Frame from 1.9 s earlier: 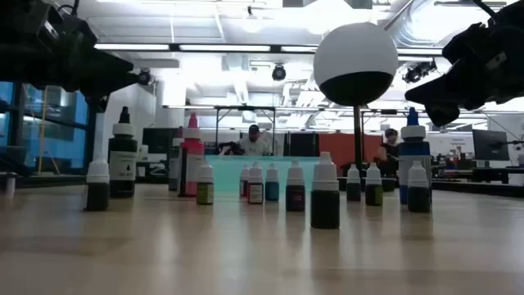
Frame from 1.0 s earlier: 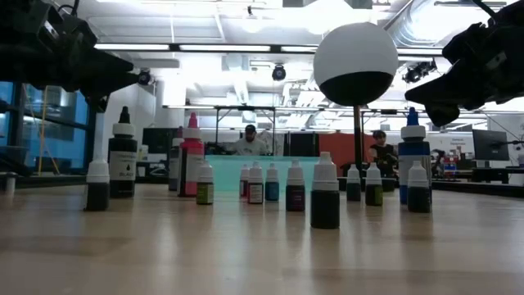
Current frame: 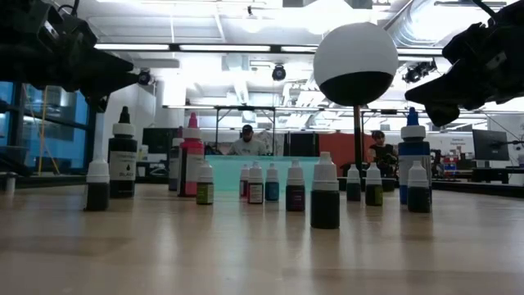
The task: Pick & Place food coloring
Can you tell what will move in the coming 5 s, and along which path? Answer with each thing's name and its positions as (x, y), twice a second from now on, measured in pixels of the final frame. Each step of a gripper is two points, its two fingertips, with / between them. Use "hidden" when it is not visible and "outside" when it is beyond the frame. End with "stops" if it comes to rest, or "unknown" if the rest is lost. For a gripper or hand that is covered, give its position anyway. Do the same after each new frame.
robot's right gripper: (408, 97)/(408, 97) (408, 97)/(408, 97) (408, 97)/(408, 97) (405, 80)/(405, 80) (408, 68)/(408, 68) (426, 49)/(426, 50) (436, 76)/(436, 76) (436, 95)/(431, 99) (428, 102)/(414, 118) (423, 119)/(405, 137) (426, 124)/(401, 139)

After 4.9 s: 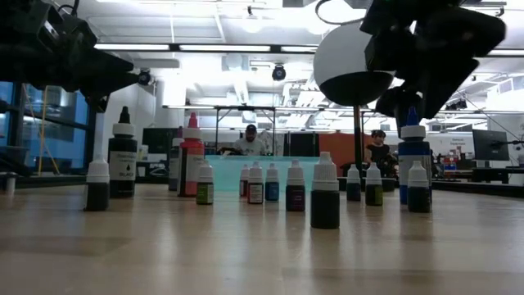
large blue food coloring bottle: (414, 158) (414, 158) (414, 158) (414, 157) (400, 146) (378, 128) (356, 110) (309, 83) (253, 89) (233, 115) (230, 140)
robot's right gripper: (426, 120)/(402, 138) (425, 137)/(400, 144) (415, 140)/(396, 146) (418, 142)/(403, 148) (411, 141)/(399, 145) (392, 125)/(385, 129) (356, 97)/(357, 101) (312, 51)/(315, 58) (240, 80)/(246, 83) (226, 100)/(232, 102) (230, 131)/(235, 132)

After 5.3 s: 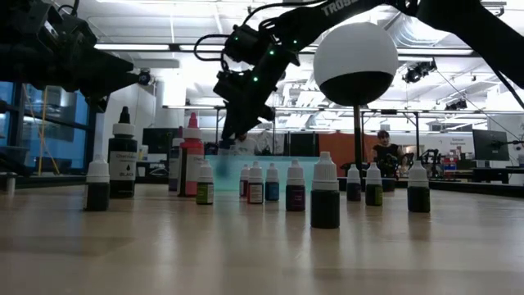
large blue food coloring bottle: (224, 154) (217, 153) (213, 158) stops
robot's right gripper: (223, 137)/(228, 138) (218, 142)/(224, 144) (213, 141)/(219, 143) (212, 140)/(219, 143) (214, 115)/(219, 118) (216, 56)/(219, 63) (205, 47)/(206, 57) (208, 54)/(204, 64) (195, 93)/(195, 99) (194, 115)/(192, 120) (197, 114)/(194, 121)

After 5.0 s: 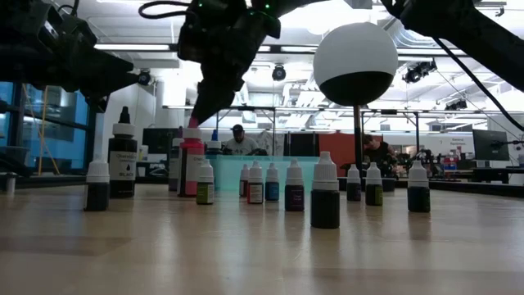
large pink food coloring bottle: (192, 157) (192, 157) (192, 157) (192, 157) (191, 157) (191, 157) (194, 147) (202, 102) (216, 85) (228, 98) (229, 121)
robot's right gripper: (197, 114)/(194, 121) (197, 117)/(197, 126) (195, 126)/(192, 133) (193, 128)/(191, 135) (194, 139)/(193, 142) (192, 139)/(192, 141) (194, 125)/(195, 128) (205, 73)/(208, 78) (218, 69)/(222, 72) (230, 84)/(235, 87) (226, 113)/(232, 115)

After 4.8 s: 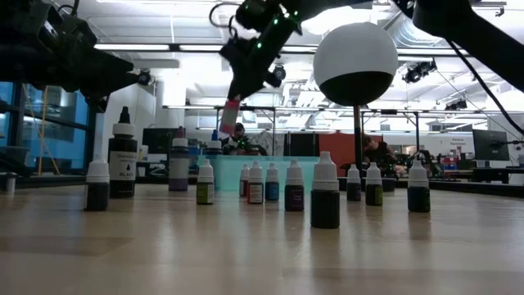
large pink food coloring bottle: (231, 111) (225, 136) (224, 144) (224, 154) hidden hidden hidden hidden hidden hidden hidden
robot's right gripper: (230, 100)/(235, 102) (224, 122)/(230, 124) (220, 132)/(227, 135) (219, 145)/(226, 147) (215, 144)/(223, 146) (212, 142)/(223, 146) (218, 130)/(227, 134) (228, 89)/(235, 95) (254, 22)/(254, 22) outside outside

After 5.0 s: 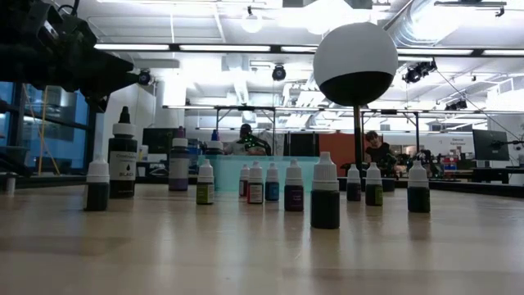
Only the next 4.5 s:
robot's right gripper: outside outside outside (427, 3)/(427, 3) (428, 16)/(428, 16) (421, 37)/(421, 37) (418, 69)/(418, 69) (415, 80)/(415, 80) stops

